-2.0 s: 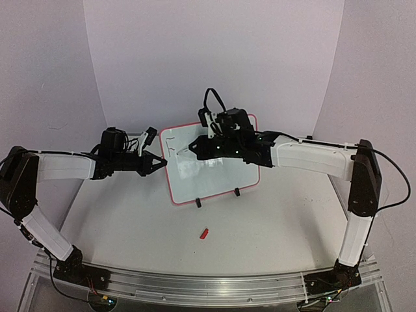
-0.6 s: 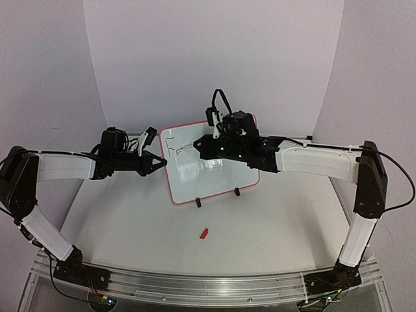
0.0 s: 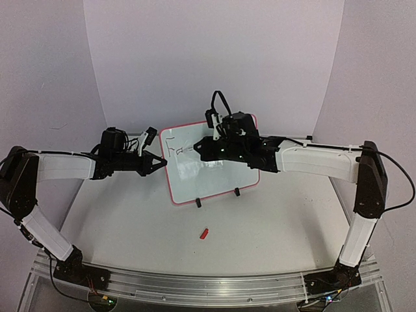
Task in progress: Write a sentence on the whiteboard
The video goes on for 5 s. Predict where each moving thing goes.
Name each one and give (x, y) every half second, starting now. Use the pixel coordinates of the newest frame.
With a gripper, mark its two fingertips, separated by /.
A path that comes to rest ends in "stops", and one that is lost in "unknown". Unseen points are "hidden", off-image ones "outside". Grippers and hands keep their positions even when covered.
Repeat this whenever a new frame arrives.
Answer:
whiteboard marker: (193, 148) (194, 149) (198, 144) (205, 133) (203, 135) (197, 145) (197, 145) (196, 147) (196, 148) (197, 141) (196, 141)
right gripper: (194, 145)/(194, 149) (194, 146)/(195, 150) (199, 141)/(200, 145) (206, 131)/(207, 135) (204, 133)/(205, 136) (198, 142)/(199, 146) (198, 142)/(198, 146) (197, 144)/(198, 148) (197, 146)/(198, 149) (198, 138)/(199, 142) (197, 138)/(198, 142)

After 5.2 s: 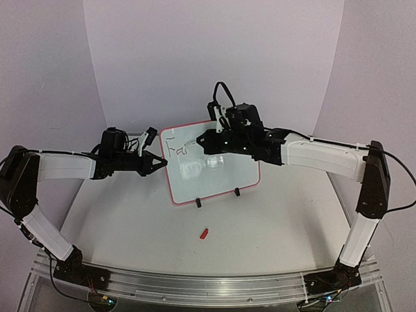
whiteboard marker: (196, 141) (197, 142) (199, 143) (199, 144) (199, 144) (201, 143) (203, 141) (202, 138) (201, 137) (201, 143) (202, 147)
right gripper: (196, 138)/(197, 142) (198, 140)/(199, 144) (200, 141)/(201, 145) (200, 141)/(201, 145) (200, 141)/(201, 145) (202, 140)/(203, 144) (204, 139)/(205, 143) (203, 135)/(203, 139) (202, 134)/(202, 138) (202, 140)/(202, 144) (203, 145)/(203, 149)

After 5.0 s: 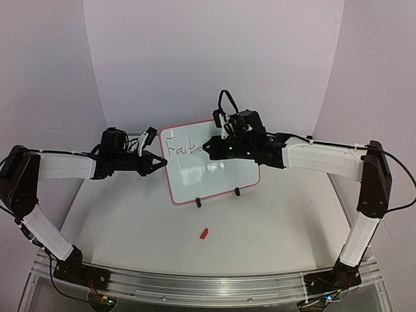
whiteboard marker: (202, 148) (207, 139) (208, 135) (207, 136) (208, 143) (208, 148) (210, 143) (212, 140) (212, 144) (213, 148) (220, 139)
right gripper: (203, 145)/(203, 149) (208, 136)/(208, 140) (209, 132)/(210, 136) (208, 133)/(209, 137) (208, 140)/(209, 144) (209, 145)/(209, 149) (211, 140)/(212, 144) (213, 137)/(213, 141) (213, 141)/(214, 145) (213, 146)/(214, 150) (221, 137)/(222, 141)

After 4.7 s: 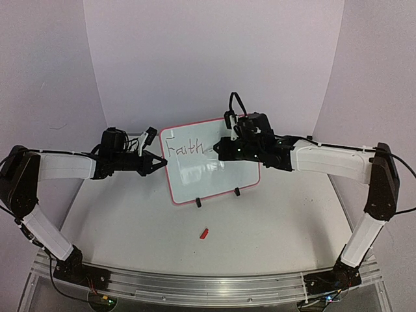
whiteboard marker: (213, 148) (226, 132) (226, 138) (226, 141) (226, 143) (226, 144) (226, 135) (226, 134) (228, 135) stops
right gripper: (213, 146)/(214, 150) (227, 130)/(228, 133) (228, 135)/(228, 139) (227, 138)/(228, 142) (227, 140)/(228, 144) (227, 141)/(227, 145) (226, 133)/(227, 136) (227, 131)/(227, 135) (229, 133)/(230, 137) stops

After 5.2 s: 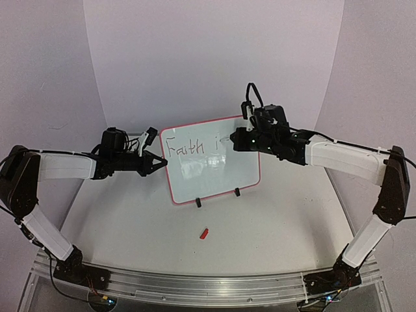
whiteboard marker: (229, 138) (229, 141) (229, 143) (229, 141) (231, 138) (233, 139) (235, 143) (238, 143) (241, 139) (244, 134) (244, 135)
right gripper: (230, 135)/(231, 139) (230, 138)/(231, 142) (230, 140)/(231, 144) (230, 139)/(231, 143) (231, 136)/(232, 139) (233, 137)/(234, 141) (236, 141)/(236, 145) (238, 140)/(238, 144) (241, 136)/(242, 140) (245, 131)/(245, 135) (244, 132)/(245, 136)

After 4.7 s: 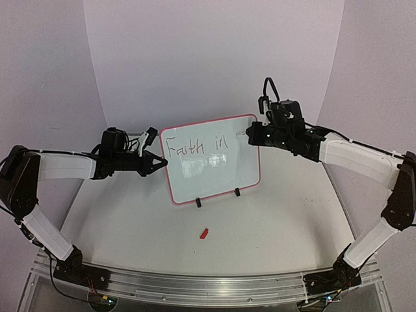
whiteboard marker: (246, 132) (244, 136) (244, 137) (244, 138) (245, 138) (246, 135) (247, 137) (250, 138) stops
right gripper: (246, 129)/(247, 133) (244, 133)/(244, 137) (244, 134)/(245, 138) (244, 135)/(245, 139) (245, 135)/(246, 139) (246, 132)/(247, 136) (247, 135)/(248, 139) (250, 135)/(251, 139) stops

